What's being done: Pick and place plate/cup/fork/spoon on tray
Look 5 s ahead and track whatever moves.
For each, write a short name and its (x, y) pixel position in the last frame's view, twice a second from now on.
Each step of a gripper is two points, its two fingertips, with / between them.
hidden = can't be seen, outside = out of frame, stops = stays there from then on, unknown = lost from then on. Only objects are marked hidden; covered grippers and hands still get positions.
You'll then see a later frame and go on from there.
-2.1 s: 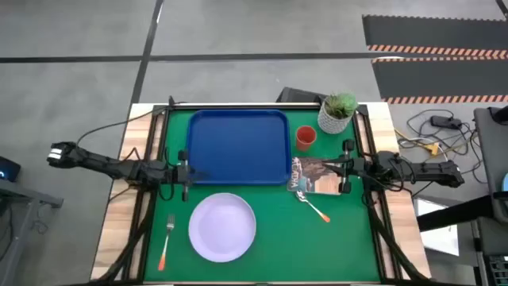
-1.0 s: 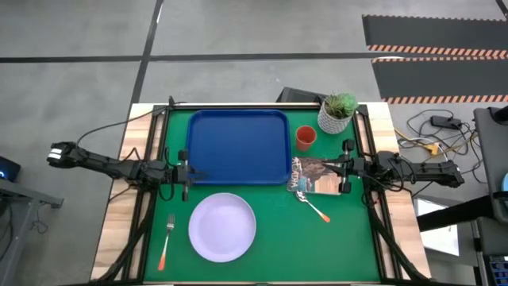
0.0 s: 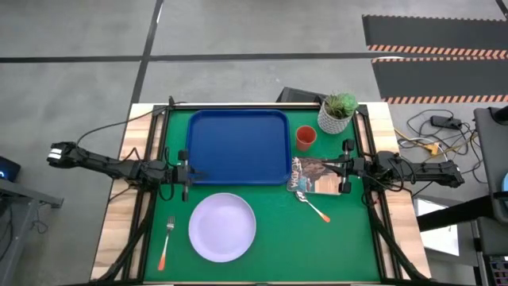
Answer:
robot's left gripper: (209, 176)/(209, 176) (210, 175)/(210, 175) (205, 163)/(205, 163) (204, 158)/(204, 158) (219, 153)/(219, 153) (219, 181)/(219, 181) (210, 204)/(210, 204) (201, 202)/(201, 202) (202, 200)/(202, 200) (198, 202)/(198, 202) (194, 205)/(194, 205)
robot's right gripper: (319, 167)/(319, 166) (319, 168)/(319, 167) (321, 163)/(320, 162) (326, 155)/(325, 154) (332, 150)/(332, 149) (345, 141)/(345, 140) (341, 148)/(342, 147) (330, 162)/(330, 160) stops

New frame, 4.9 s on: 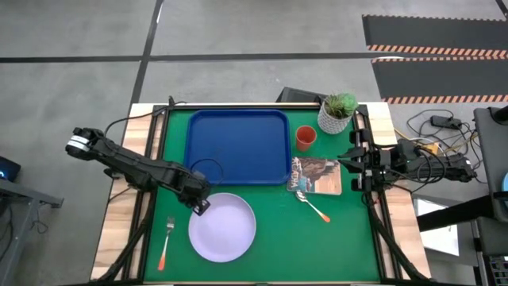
lavender plate: (222, 227) (222, 227) (222, 227) (222, 227) (222, 228) (225, 227) (235, 219) (245, 204) (242, 176) (234, 161) (229, 156)
robot's left gripper: (194, 204)/(194, 204) (195, 202)/(197, 203) (198, 201)/(204, 208) (197, 201)/(203, 207) (200, 205)/(201, 205) (203, 204)/(203, 204) (210, 197)/(210, 197) (219, 186)/(219, 186) (214, 159)/(214, 159) (205, 147)/(205, 147) (202, 143)/(202, 143)

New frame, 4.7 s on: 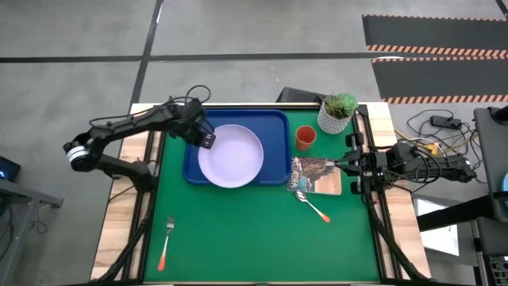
lavender plate: (231, 156) (228, 155) (225, 154) (224, 149) (223, 148) (223, 149) (222, 149) (222, 149) (222, 149) (222, 148) (219, 146)
robot's left gripper: (204, 144)/(204, 144) (201, 143)/(201, 143) (200, 142)/(200, 142) (199, 138)/(199, 138) (198, 137)/(198, 137) (196, 138)/(198, 139) (206, 135)/(209, 137) (224, 147)/(224, 147) (227, 152)/(227, 152) (225, 151)/(225, 151) (220, 149)/(220, 149)

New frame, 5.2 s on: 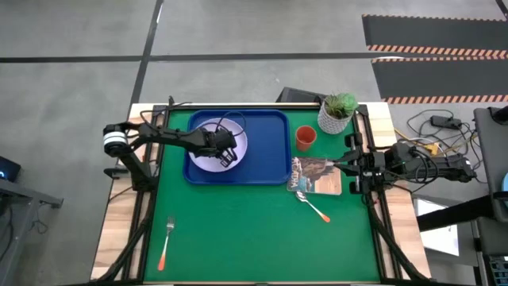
robot's left gripper: (219, 148)/(219, 148) (223, 141)/(223, 141) (244, 146)/(244, 146) (253, 155)/(253, 155) (239, 153)/(239, 153) (223, 148)/(223, 148) stops
robot's right gripper: (324, 167)/(324, 166) (324, 166)/(324, 164) (324, 165)/(324, 164) (318, 150)/(318, 149) (311, 151)/(311, 151) (304, 166)/(305, 165) (306, 165)/(307, 164) (299, 146)/(300, 145) (305, 137)/(306, 137) (301, 140)/(302, 139) (299, 141)/(301, 139)

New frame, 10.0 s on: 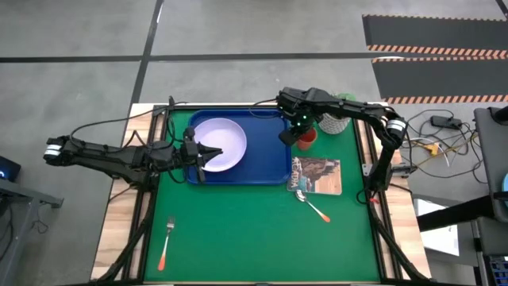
red-orange cup: (306, 137) (306, 137) (306, 137) (306, 137) (305, 136) (305, 135) (303, 132) (301, 126) (298, 121) (296, 122) (292, 118)
robot's right gripper: (293, 139)/(299, 135) (293, 141)/(299, 136) (293, 141)/(298, 138) (295, 141)/(296, 140) (296, 141)/(296, 141) (297, 141)/(297, 141) (294, 135)/(294, 135) (292, 130)/(292, 130) (289, 124)/(290, 124) (287, 125)/(288, 125) (283, 123)/(283, 123)

